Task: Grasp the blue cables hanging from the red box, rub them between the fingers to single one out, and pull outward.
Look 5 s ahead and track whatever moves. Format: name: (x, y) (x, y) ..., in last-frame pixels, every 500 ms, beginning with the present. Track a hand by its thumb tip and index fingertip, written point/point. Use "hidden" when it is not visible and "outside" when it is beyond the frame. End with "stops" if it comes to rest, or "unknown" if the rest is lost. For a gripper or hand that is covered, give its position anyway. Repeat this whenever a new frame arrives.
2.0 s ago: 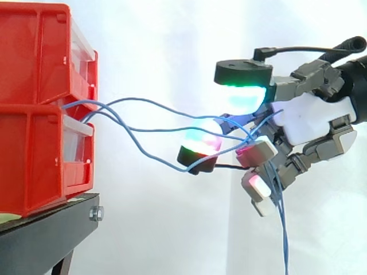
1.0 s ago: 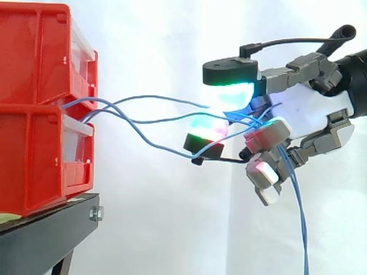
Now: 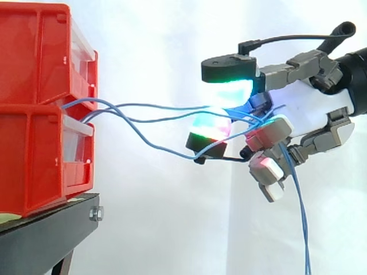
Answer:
short blue cable: (170, 151) (171, 151) (172, 151) (172, 148) (172, 144) (172, 142) (173, 142) (173, 144) (173, 145) (170, 144) (173, 136)
long blue cable: (236, 112) (240, 115) (243, 117) (248, 110) (242, 108) (241, 103) (241, 103) (242, 107) (243, 109) (244, 108) (245, 103)
long blue cable: (236, 119) (240, 121) (243, 124) (247, 119) (241, 111) (240, 110) (240, 111) (240, 115) (242, 118) (243, 112) (244, 109)
five-fingered robot hand: (224, 99)/(212, 119) (228, 101)/(215, 121) (232, 104)/(218, 124) (231, 91)/(221, 119) (231, 97)/(221, 115) (226, 91)/(222, 114) (227, 89)/(222, 115) (232, 91)/(222, 118) (229, 88)/(222, 121) (231, 96)/(221, 114) (251, 99)/(225, 110)

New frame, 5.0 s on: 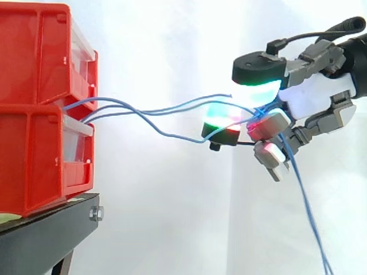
short blue cable: (173, 136) (171, 137) (162, 135) (163, 147) (165, 148) (165, 148) (166, 148) (167, 147) (166, 149) (165, 150) (163, 165)
long blue cable: (245, 103) (232, 121) (228, 111) (224, 118) (227, 118) (229, 115) (233, 112) (236, 113) (234, 111) (233, 109) (229, 113)
long blue cable: (244, 109) (231, 126) (228, 116) (224, 127) (227, 124) (229, 120) (232, 115) (234, 114) (233, 112) (231, 110) (228, 114)
five-fingered robot hand: (251, 99)/(225, 110) (228, 100)/(218, 128) (217, 99)/(208, 116) (218, 93)/(213, 129) (225, 101)/(215, 128) (226, 101)/(215, 124) (224, 97)/(215, 118) (225, 102)/(216, 118) (225, 100)/(216, 116) (225, 98)/(216, 115) (227, 104)/(217, 120)

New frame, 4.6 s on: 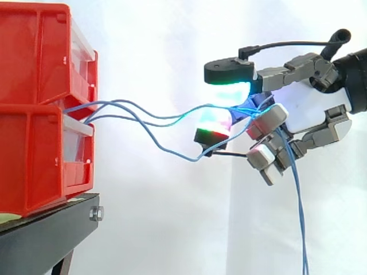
short blue cable: (165, 150) (162, 169) (160, 187) (152, 200) (125, 193) (99, 186) (122, 180) (122, 180) (114, 181) (120, 180) (112, 180)
long blue cable: (232, 108) (229, 114) (225, 119) (221, 130) (211, 160) (202, 191) (202, 164) stops
long blue cable: (231, 109) (227, 116) (224, 122) (214, 133) (180, 164) (146, 195) (163, 194) stops
five-fingered robot hand: (225, 98)/(216, 115) (227, 105)/(217, 121) (230, 112)/(219, 128) (234, 126)/(222, 141) (243, 171)/(229, 184) (251, 215)/(236, 226) (235, 176)/(216, 188) stops

